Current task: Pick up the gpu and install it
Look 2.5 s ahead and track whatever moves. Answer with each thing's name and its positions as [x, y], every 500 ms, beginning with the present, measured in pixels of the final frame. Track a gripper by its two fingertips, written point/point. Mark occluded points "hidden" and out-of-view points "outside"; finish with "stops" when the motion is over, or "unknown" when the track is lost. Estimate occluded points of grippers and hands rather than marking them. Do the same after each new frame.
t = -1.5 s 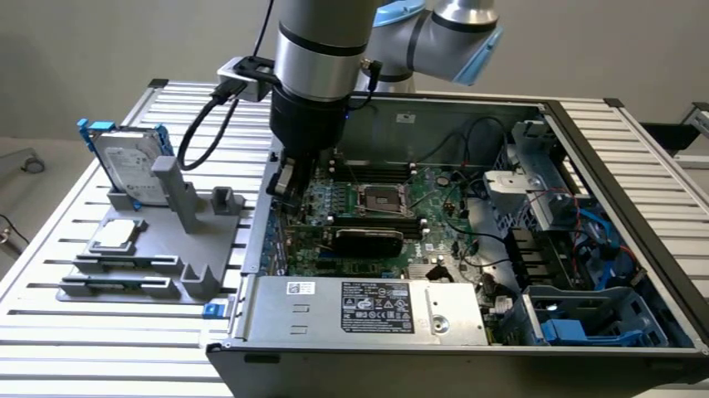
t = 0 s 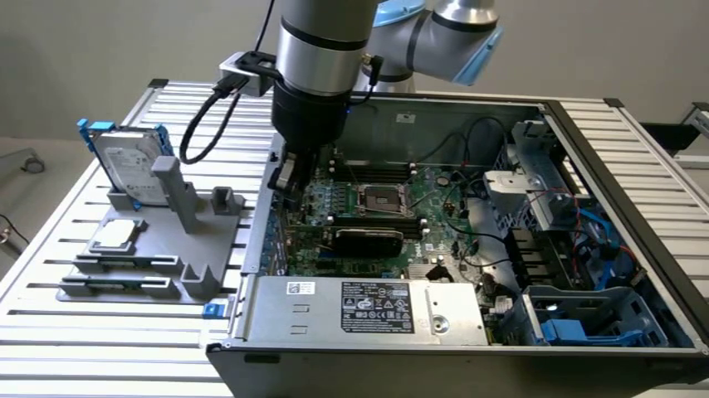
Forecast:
gripper: [293, 206]/[293, 206] [300, 204]/[300, 204] [310, 203]/[310, 203] [322, 200]/[322, 200] [335, 196]/[335, 196] [343, 194]/[342, 194]

